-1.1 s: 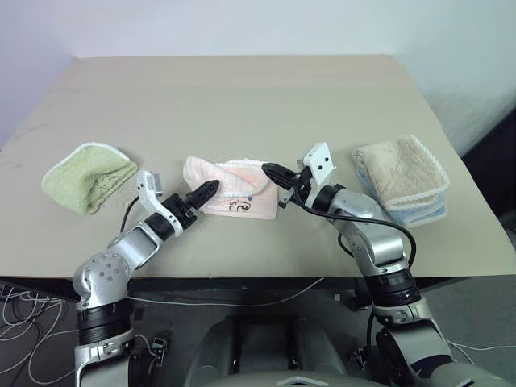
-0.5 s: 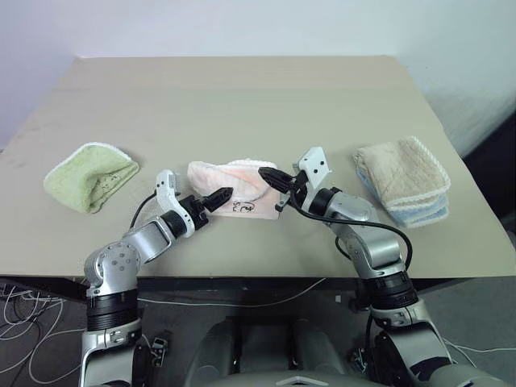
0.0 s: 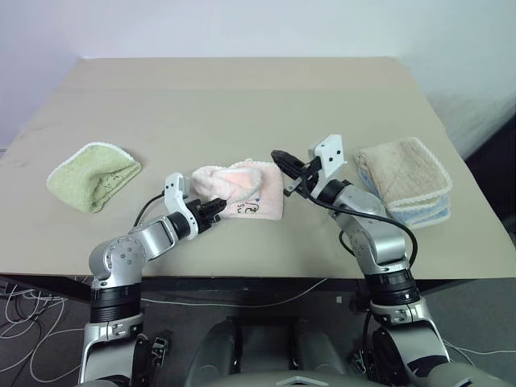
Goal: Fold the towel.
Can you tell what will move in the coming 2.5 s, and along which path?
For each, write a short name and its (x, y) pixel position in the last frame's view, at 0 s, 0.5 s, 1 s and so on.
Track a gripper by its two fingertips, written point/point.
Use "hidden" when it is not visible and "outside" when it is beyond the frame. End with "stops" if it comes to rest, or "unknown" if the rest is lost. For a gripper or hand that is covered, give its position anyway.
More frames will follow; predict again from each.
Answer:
pink towel: (240, 190) (240, 185) (168, 110) (55, 139) (65, 164) (65, 160)
left gripper: (226, 202)/(225, 206) (223, 188)/(222, 192) (153, 101)/(154, 105) (47, 139)/(50, 143) (67, 178)/(71, 181) (90, 165)/(94, 169)
right gripper: (272, 152)/(272, 156) (276, 148)/(276, 152) (277, 138)/(276, 141) (278, 139)/(277, 143) (269, 143)/(268, 147) (262, 143)/(261, 147)

